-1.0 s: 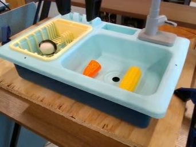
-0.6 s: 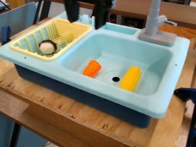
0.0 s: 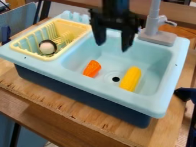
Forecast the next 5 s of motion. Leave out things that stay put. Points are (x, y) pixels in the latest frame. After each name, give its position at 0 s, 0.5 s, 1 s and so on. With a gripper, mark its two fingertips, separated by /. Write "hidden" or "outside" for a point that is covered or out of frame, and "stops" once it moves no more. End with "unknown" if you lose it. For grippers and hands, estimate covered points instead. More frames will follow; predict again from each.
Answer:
yellow toy corn: (130, 80) (130, 80) (130, 80) (131, 80) (131, 80) (128, 67) (122, 65) (119, 70) (119, 73) (123, 73) (121, 72)
black robot gripper: (100, 45)/(124, 51) (116, 58)/(141, 64) (119, 69)/(143, 75) (119, 80)/(141, 85) (122, 86)/(139, 91) (119, 70)/(136, 76) (113, 68)/(130, 74) (112, 73)/(127, 78) (111, 76)/(126, 81) (114, 69)/(134, 77) (113, 45)/(136, 57)

